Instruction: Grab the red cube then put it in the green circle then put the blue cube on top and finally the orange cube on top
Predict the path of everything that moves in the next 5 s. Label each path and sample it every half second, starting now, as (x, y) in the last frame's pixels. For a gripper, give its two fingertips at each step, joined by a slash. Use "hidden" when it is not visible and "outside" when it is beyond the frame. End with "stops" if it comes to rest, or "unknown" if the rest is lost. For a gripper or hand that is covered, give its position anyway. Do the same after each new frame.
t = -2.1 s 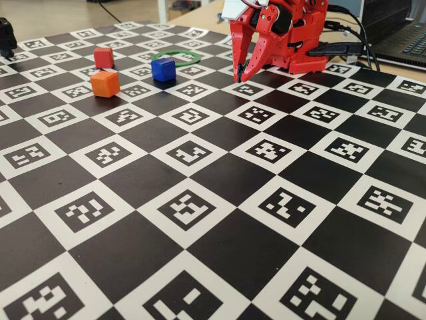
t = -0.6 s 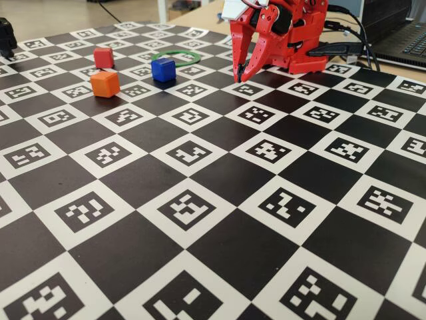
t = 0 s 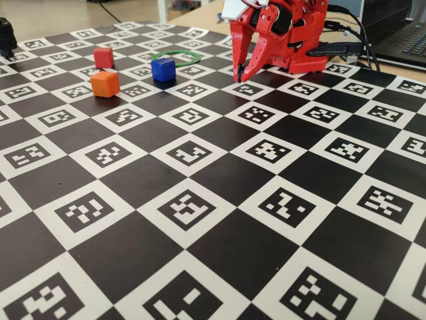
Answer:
red gripper: (242, 81)/(237, 82) (241, 81)/(236, 82) (233, 70)/(228, 72) (210, 25)/(207, 27) outside outside outside (66, 6)/(116, 17) (68, 35)/(120, 43) (71, 49)/(122, 56) (75, 61)/(124, 65)

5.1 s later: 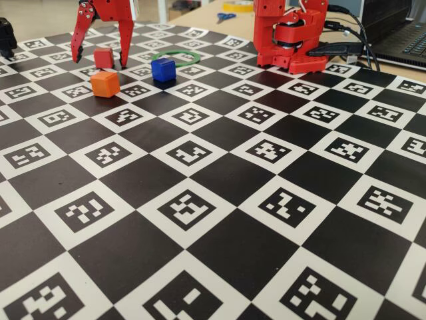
red cube: (104, 58) (104, 58) (104, 58) (106, 48) (109, 30) (113, 13) (136, 11) (160, 9) (175, 14) (176, 32) (178, 43)
red gripper: (76, 63)/(124, 67) (77, 63)/(120, 67) (87, 65)/(117, 67) (95, 56)/(118, 57) (98, 38)/(122, 39) (100, 21)/(125, 22) (125, 19)/(147, 18) (149, 17)/(169, 14) (164, 23)/(183, 19) (166, 42)/(184, 37) (169, 52)/(186, 47)

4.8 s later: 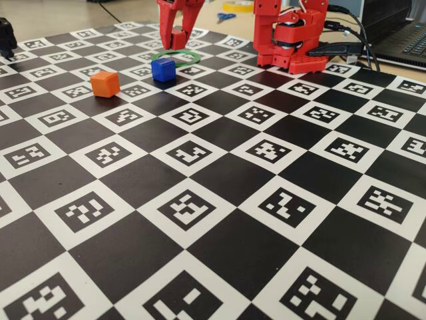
red cube: (177, 40) (179, 45) (180, 48) (180, 50) (180, 51) stops
red gripper: (167, 49)/(185, 45) (170, 55)/(187, 50) (171, 58)/(188, 52) (171, 59)/(188, 54) (169, 59)/(188, 55) (162, 61)/(191, 55) (154, 51)/(189, 49) (142, 27)/(180, 29) outside outside outside

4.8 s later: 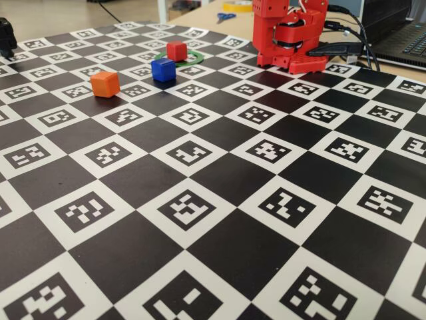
blue cube: (164, 70) (164, 70) (164, 70) (164, 70) (164, 70) (164, 70) (167, 64) (174, 54) (179, 12) (176, 4) (173, 2)
red gripper: outside (142, 26)/(182, 25) (146, 48)/(183, 43) (145, 69)/(179, 62) (146, 77)/(175, 69) (151, 78)/(174, 70) (156, 71)/(177, 64) (162, 61)/(183, 54) (168, 19)/(189, 12) (166, 9)/(186, 4) (163, 5)/(183, 2)

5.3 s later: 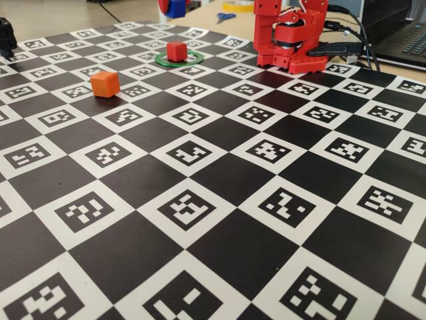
blue cube: (174, 8) (176, 22) (176, 29) (177, 32) stops
red gripper: (164, 14)/(184, 9) (165, 28)/(185, 23) (166, 35)/(186, 29) (167, 38)/(186, 33) (167, 41)/(186, 36) (164, 40)/(187, 36) (154, 38)/(193, 37) (147, 19)/(189, 19) (142, 1)/(186, 1) outside outside

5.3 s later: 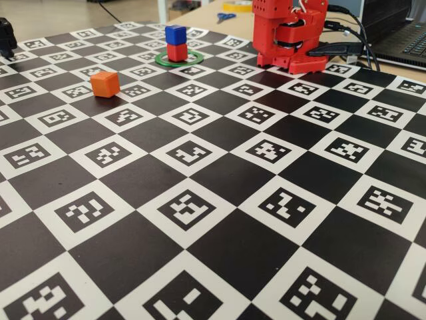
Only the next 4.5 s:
red gripper: outside (69, 3)/(116, 13) (71, 55)/(116, 51) (79, 84)/(121, 75) (81, 92)/(120, 81) (89, 95)/(119, 84) (98, 94)/(118, 83) outside outside outside

